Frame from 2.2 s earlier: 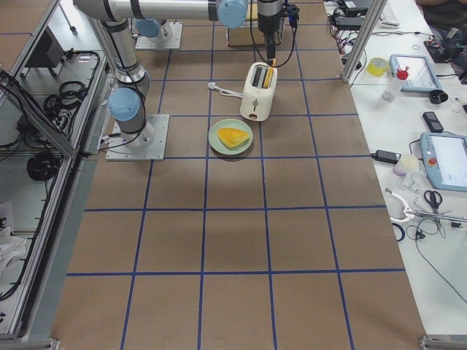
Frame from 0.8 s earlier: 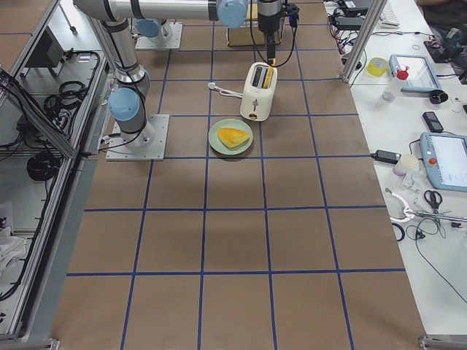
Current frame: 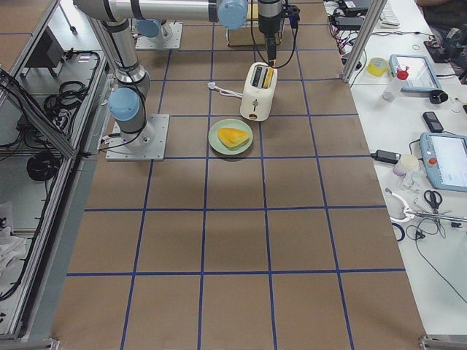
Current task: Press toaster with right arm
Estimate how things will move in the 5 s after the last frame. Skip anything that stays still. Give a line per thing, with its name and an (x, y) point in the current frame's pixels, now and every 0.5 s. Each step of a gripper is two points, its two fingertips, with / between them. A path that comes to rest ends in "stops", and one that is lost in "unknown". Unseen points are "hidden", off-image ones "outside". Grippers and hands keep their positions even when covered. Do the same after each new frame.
black robot gripper: (272, 61)/(272, 60) (275, 75)/(274, 73) (277, 88)/(276, 87) (272, 99)/(270, 98) (261, 107)/(258, 106) (261, 107)/(259, 106) (261, 108)/(259, 107) (261, 108)/(259, 107) (259, 108)/(257, 107) stops

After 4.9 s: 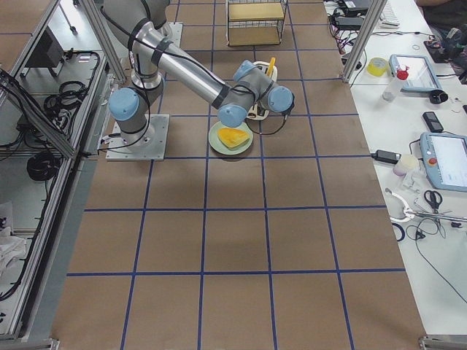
black robot gripper: (257, 107)/(255, 106) (256, 106)/(255, 104) (255, 105)/(253, 104) (254, 106)/(252, 104) (254, 107)/(252, 106) (254, 110)/(252, 108) (253, 112)/(252, 110) (255, 111)/(253, 109) (261, 105)/(261, 103) (268, 99)/(268, 97) (271, 83)/(271, 81)

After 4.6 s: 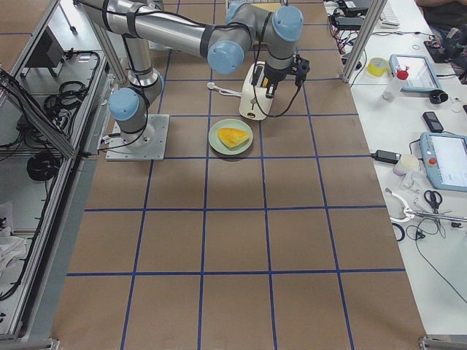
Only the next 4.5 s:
black robot gripper: (269, 98)/(269, 96) (271, 80)/(271, 78) (273, 67)/(273, 65) (273, 64)/(273, 62) (273, 60)/(273, 58) (273, 57)/(273, 55) (272, 54)/(272, 52) (271, 55)/(271, 53) (269, 57)/(269, 55) (265, 60)/(265, 58)

